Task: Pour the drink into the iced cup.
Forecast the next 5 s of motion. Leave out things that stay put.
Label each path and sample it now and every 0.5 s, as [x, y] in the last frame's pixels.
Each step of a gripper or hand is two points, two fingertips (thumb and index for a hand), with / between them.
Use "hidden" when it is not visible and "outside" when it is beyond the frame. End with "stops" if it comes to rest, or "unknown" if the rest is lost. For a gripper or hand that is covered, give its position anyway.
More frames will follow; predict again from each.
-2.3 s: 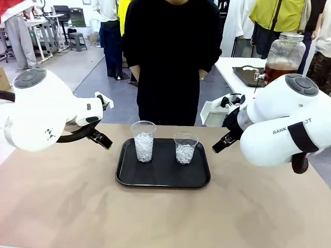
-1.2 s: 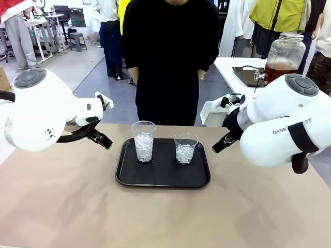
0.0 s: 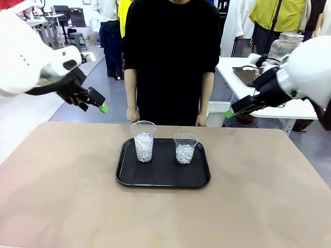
hand on the left: [138, 120]/[135, 122] [139, 119]/[136, 122] [139, 120]/[136, 122] [138, 120]/[135, 123] [137, 121]/[134, 124] [136, 121]/[133, 124] [138, 121]/[134, 124] [140, 116]/[137, 119] [152, 103]/[152, 110] [183, 112]/[188, 128] [182, 114]/[186, 130]
hand on the right: [197, 125]/[200, 127] [195, 125]/[199, 127] [195, 124]/[198, 126] [194, 124]/[197, 126] [193, 124]/[197, 126] [193, 125]/[197, 127] [196, 125]/[199, 127] [201, 125]/[204, 127] [204, 125]/[207, 127] stops
robot's left gripper: [106, 110]/[89, 108] [103, 109]/[89, 113] [103, 110]/[88, 114] [101, 101]/[88, 111] [95, 88]/[87, 105] [94, 85]/[90, 106] stops
robot's right gripper: [243, 114]/[227, 115] [246, 118]/[235, 114] [248, 119]/[236, 115] [247, 112]/[238, 101] [249, 104]/[246, 83] [249, 112]/[250, 89] stops

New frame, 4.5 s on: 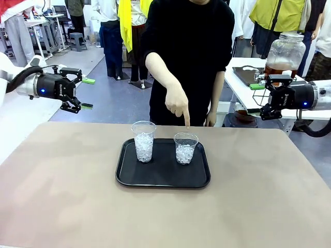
hand on the left: [183, 112]/[188, 128] [182, 114]/[186, 130] [181, 116]/[185, 132] [179, 116]/[183, 132] stops
robot's right gripper: [248, 111]/[250, 87] [248, 111]/[250, 87] [246, 111]/[250, 88] [244, 115]/[251, 104] [246, 115]/[257, 109] [245, 114]/[255, 110] [241, 110]/[248, 119] [234, 114]/[239, 126] [233, 114]/[237, 126] [231, 116]/[236, 128] [219, 125]/[223, 138]

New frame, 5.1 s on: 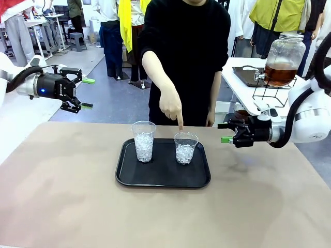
hand on the left: [177, 115]/[181, 131] [178, 116]/[182, 132] [175, 115]/[180, 131] [170, 105]/[177, 115] [153, 100]/[150, 105] [146, 112]/[143, 116] [149, 117]/[146, 120] stops
robot's right gripper: [217, 127]/[221, 140] [209, 133]/[213, 146] [201, 136]/[204, 148] [195, 139]/[199, 152] [194, 141]/[197, 154] [191, 141]/[194, 153] [188, 143]/[191, 156] [185, 145]/[188, 158] [181, 144]/[184, 157] [179, 145]/[181, 158] [178, 146]/[180, 157]

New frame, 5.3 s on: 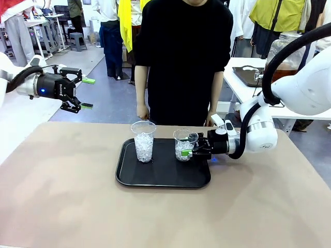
short clear plastic cup with ice: [185, 145] [185, 123] [185, 105] [185, 99] stops
hand on the left: [148, 117]/[145, 119] [148, 117]/[144, 120] [149, 118]/[145, 120] [157, 112]/[152, 115] [176, 96]/[165, 101] [195, 81]/[178, 86] [201, 83]/[183, 87] [200, 89]/[181, 92] stops
robot's right gripper: [178, 142]/[180, 152] [177, 122]/[179, 131] [178, 103]/[180, 110] [179, 98]/[180, 105] stops

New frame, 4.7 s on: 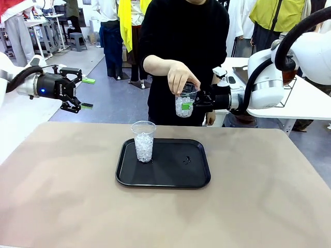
short clear plastic cup with ice: [186, 100] [186, 100] [184, 100] [182, 99] [180, 99] [179, 98] [179, 99] [196, 94] [218, 87] [239, 85] [248, 88]
hand on the left: [200, 89]/[178, 94] [200, 89]/[178, 94] [197, 90]/[177, 95] [195, 89]/[175, 93] [194, 89]/[174, 92] [193, 88]/[173, 92] [193, 89]/[174, 93] [208, 85]/[196, 90] [228, 80]/[223, 86] [246, 76]/[250, 78] [255, 71]/[259, 71]
hand on the right: [207, 123]/[209, 125] [206, 122]/[209, 124] [206, 122]/[209, 124] [206, 122]/[209, 124] [206, 121]/[209, 123] [207, 122]/[209, 124] [206, 121]/[209, 123] [211, 106]/[214, 109] [217, 87]/[220, 91] [234, 83]/[238, 82] [244, 87]/[249, 81]
robot's right gripper: [179, 98]/[180, 105] [179, 98]/[180, 105] [191, 97]/[193, 105] [211, 101]/[214, 109] [229, 112]/[234, 123] [227, 116]/[233, 127] stops

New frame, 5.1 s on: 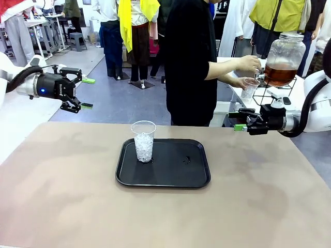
hand on the left: [257, 70]/[260, 70] [260, 69]/[262, 67] [262, 70]/[265, 68] [264, 72]/[267, 70] [264, 73]/[267, 71] [264, 73]/[267, 71] [264, 73]/[267, 71] [264, 73]/[267, 71] [264, 73]/[267, 71] [261, 73]/[264, 70] [258, 72]/[261, 70]

